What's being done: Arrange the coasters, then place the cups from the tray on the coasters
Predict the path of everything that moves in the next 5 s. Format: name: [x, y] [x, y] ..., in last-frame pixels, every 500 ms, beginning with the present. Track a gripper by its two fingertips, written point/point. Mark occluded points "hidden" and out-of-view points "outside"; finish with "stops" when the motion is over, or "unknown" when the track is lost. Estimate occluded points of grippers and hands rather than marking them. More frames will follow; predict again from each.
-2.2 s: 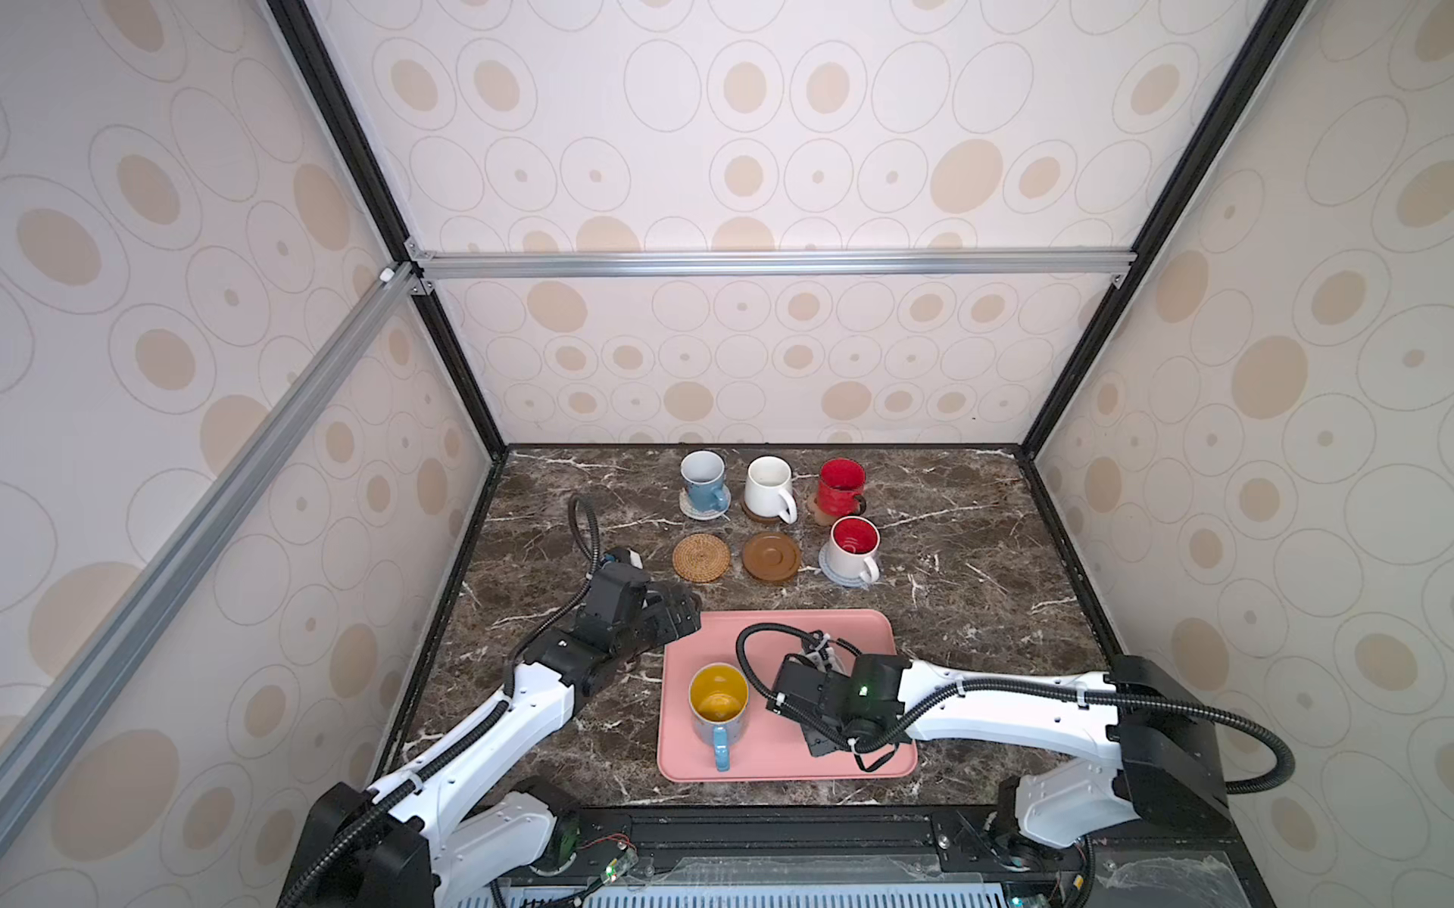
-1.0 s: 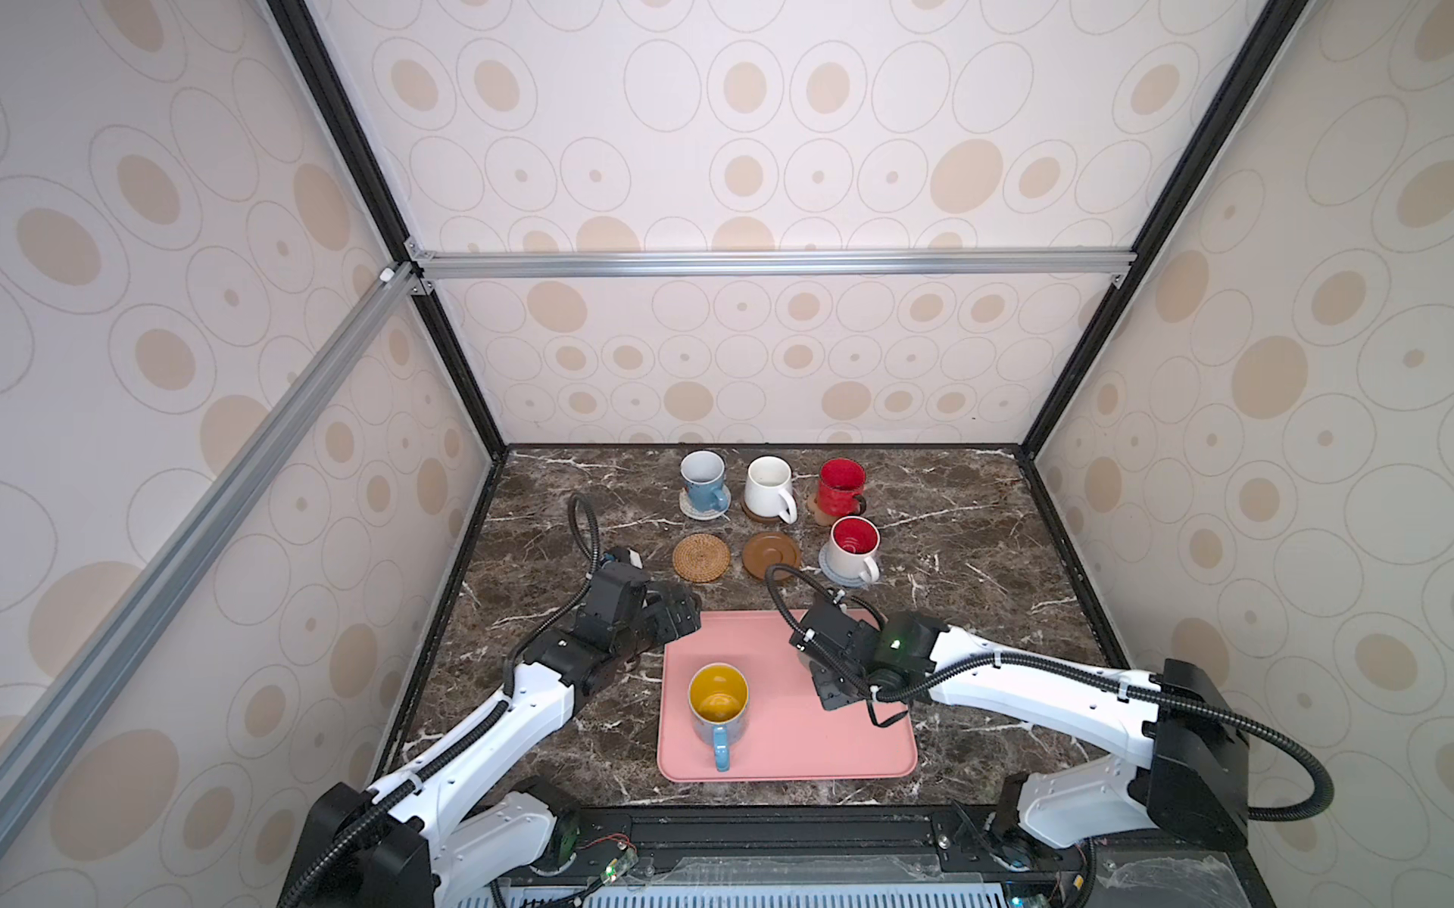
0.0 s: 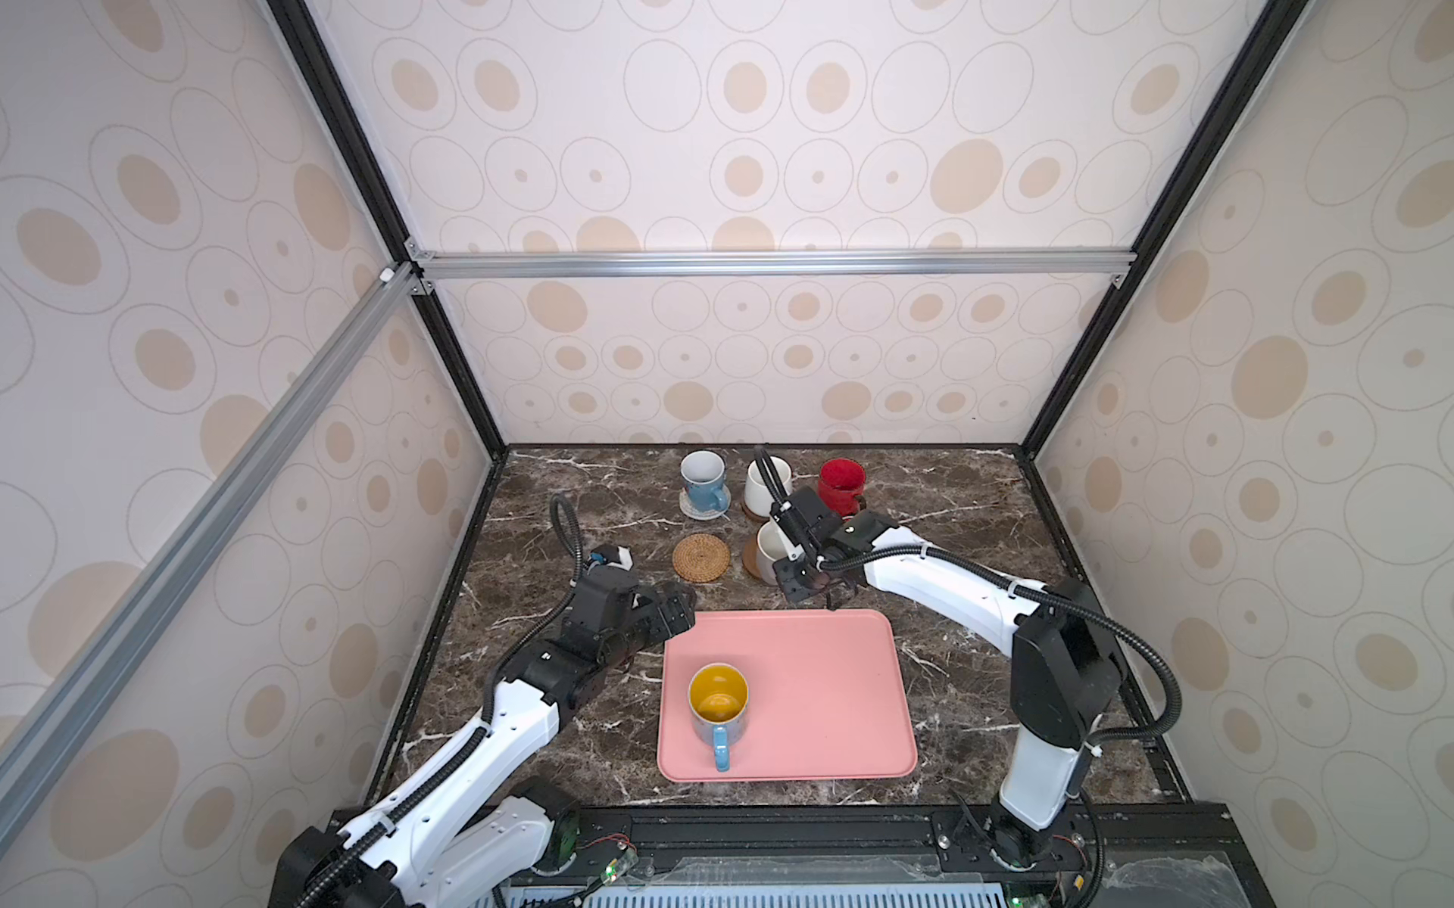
robot's left gripper: [642, 616]/[692, 594] [639, 622]/[689, 600] [638, 623]/[688, 601] [638, 624]/[687, 601] [637, 625]/[687, 601] [637, 625]/[687, 601] [635, 621]/[686, 598] [638, 602]/[692, 583] [658, 591]/[715, 587] [666, 666]/[718, 671] [686, 728]/[734, 739]
robot's right gripper: [790, 583]/[798, 580] [784, 560]/[792, 557] [788, 564]/[795, 561] [788, 564]/[795, 561] [786, 564]/[795, 560] [779, 565]/[796, 557] [785, 552]/[812, 541] [834, 577]/[867, 569] [864, 611]/[900, 608] stops

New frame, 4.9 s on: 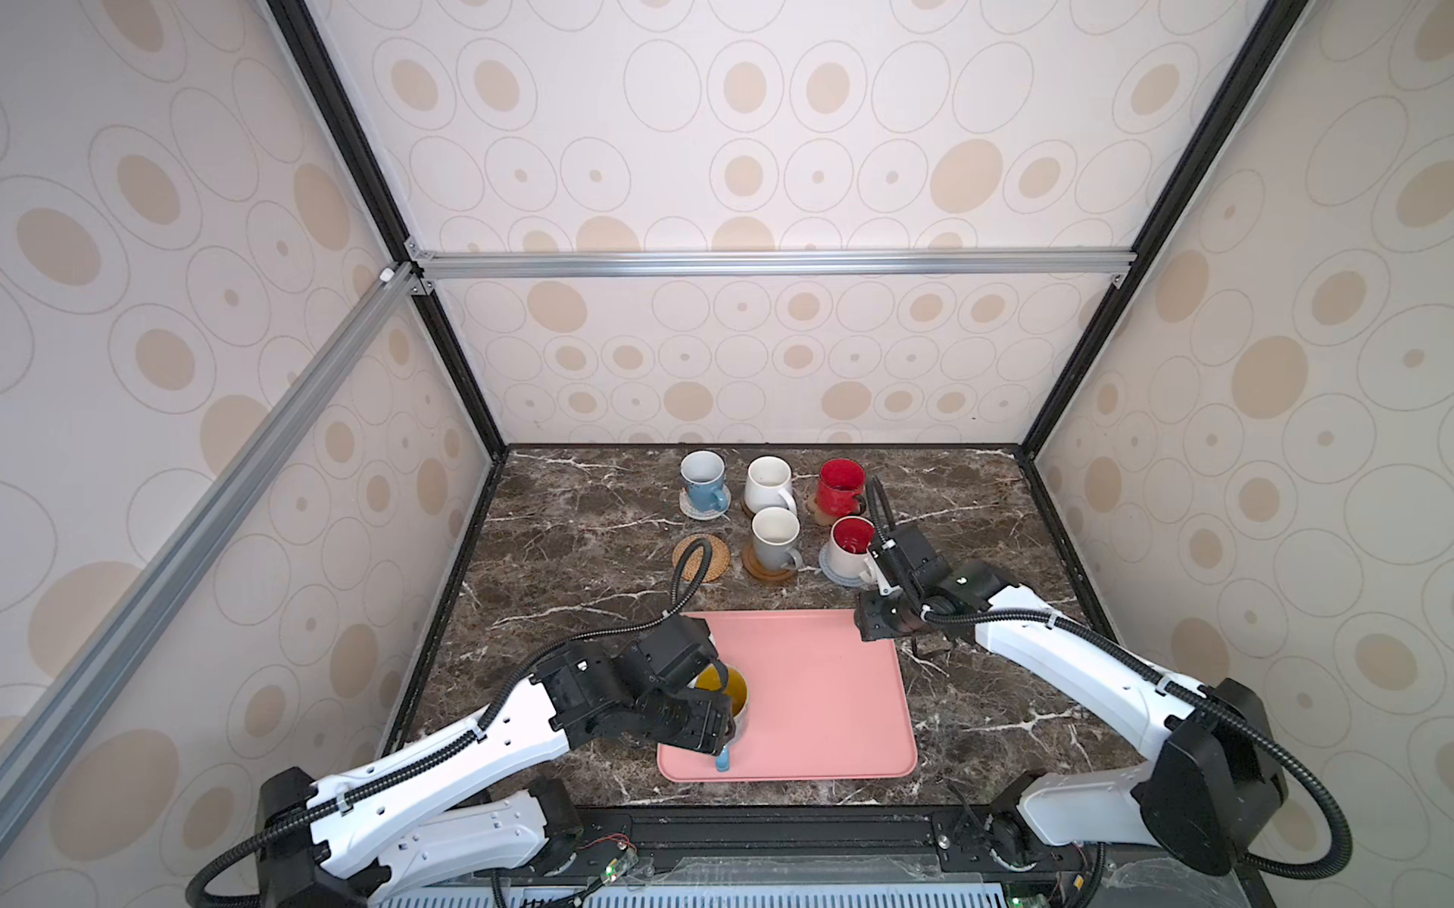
blue mug with yellow interior: [718, 708] [718, 708] [718, 708] [715, 687] [713, 677] [711, 667] [710, 660] [704, 651] [697, 620] [697, 577] [700, 547]
robot's left gripper: [683, 723]/[733, 733] [698, 737]/[737, 744] [702, 727]/[733, 732] [699, 709]/[721, 710] [705, 701]/[722, 702] [706, 692]/[719, 692] [701, 686]/[714, 685] [693, 678]/[706, 675] [692, 647]/[705, 643] [684, 614]/[695, 610] [693, 575]/[704, 571]

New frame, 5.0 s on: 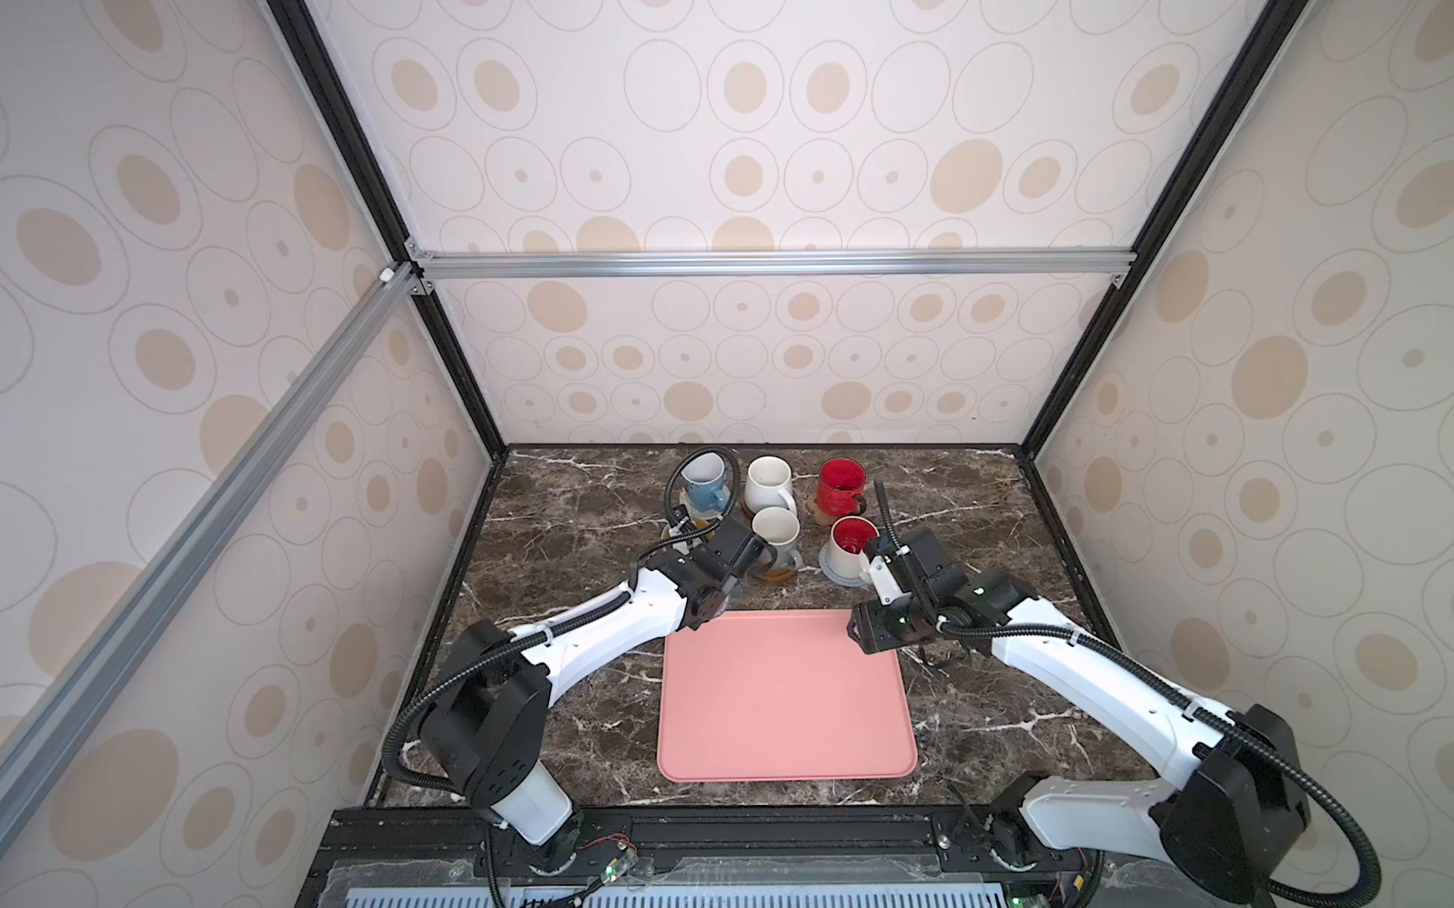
robot's left gripper: [693, 575]/[704, 571] [698, 558]/[709, 553] [703, 555]/[713, 551] [702, 553]/[713, 549] [700, 557]/[711, 553] [702, 556]/[714, 550] [702, 563]/[722, 554] [707, 562]/[731, 552] [709, 562]/[736, 551] [687, 574]/[726, 563] [620, 591]/[679, 574]
robot's right gripper: [850, 631]/[883, 625] [852, 633]/[884, 627] [853, 636]/[886, 629] [853, 635]/[887, 629] [855, 636]/[888, 629] [855, 636]/[888, 629] [855, 635]/[888, 629] [860, 635]/[893, 629] [863, 635]/[897, 630] [876, 627]/[915, 621] [895, 612]/[960, 611]

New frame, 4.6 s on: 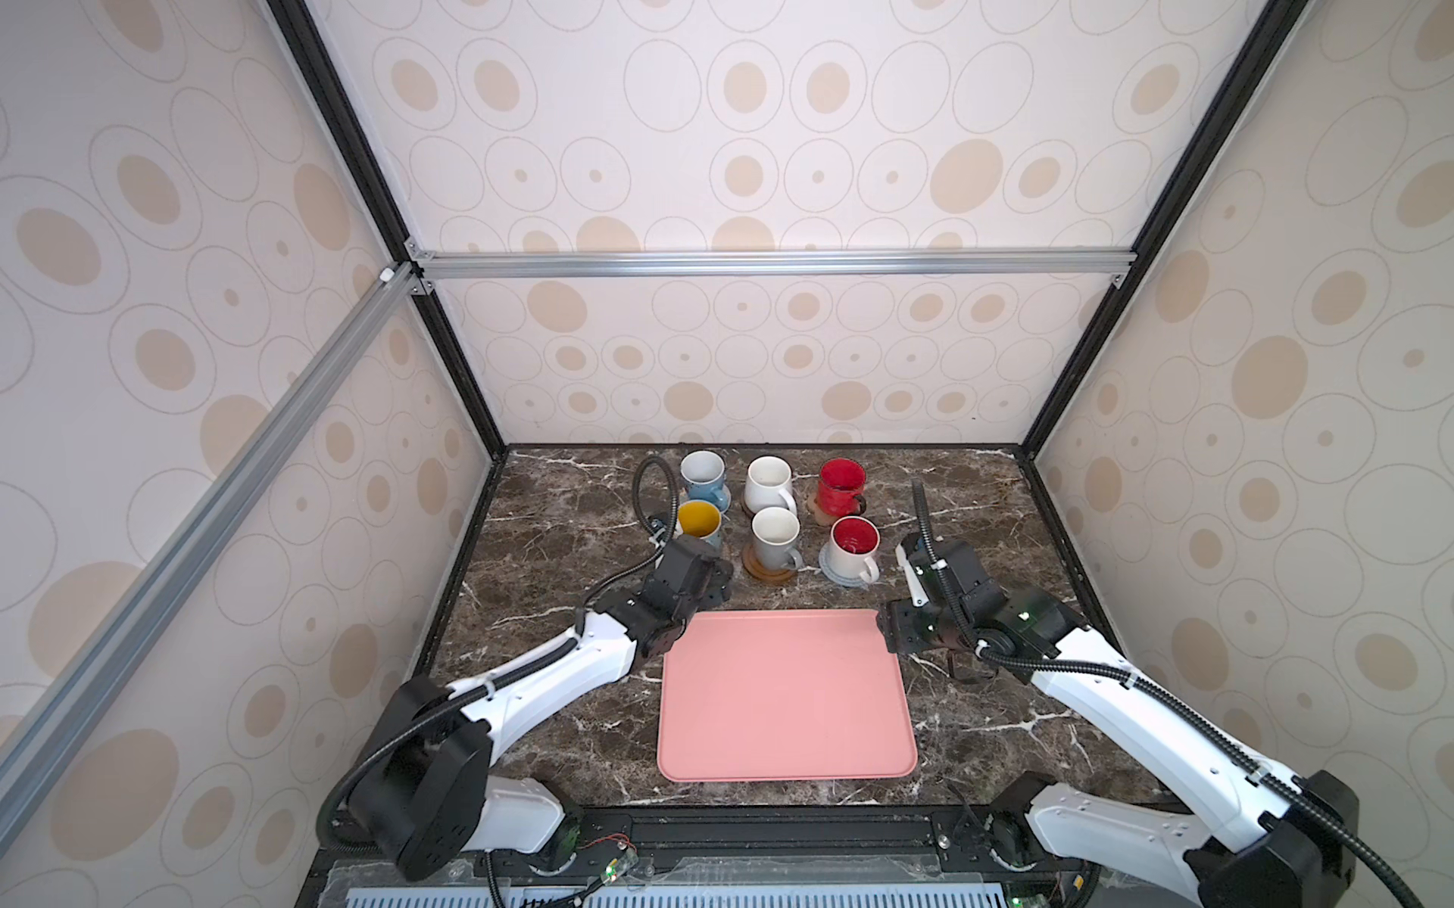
robot's left gripper: [678, 578]/[720, 567] [605, 599]/[664, 582] [526, 632]/[590, 606] [509, 626]/[573, 603] [525, 578]/[586, 564] [527, 577]/[587, 564] [534, 579]/[594, 569] [535, 590]/[595, 582] [543, 562]/[602, 558] stops
robot's right gripper: [880, 621]/[923, 615] [899, 610]/[964, 610] [932, 610]/[999, 611] [968, 607]/[1032, 621] [953, 569]/[1012, 582] [937, 567]/[993, 576] [934, 567]/[991, 575] [933, 567]/[990, 575] stops

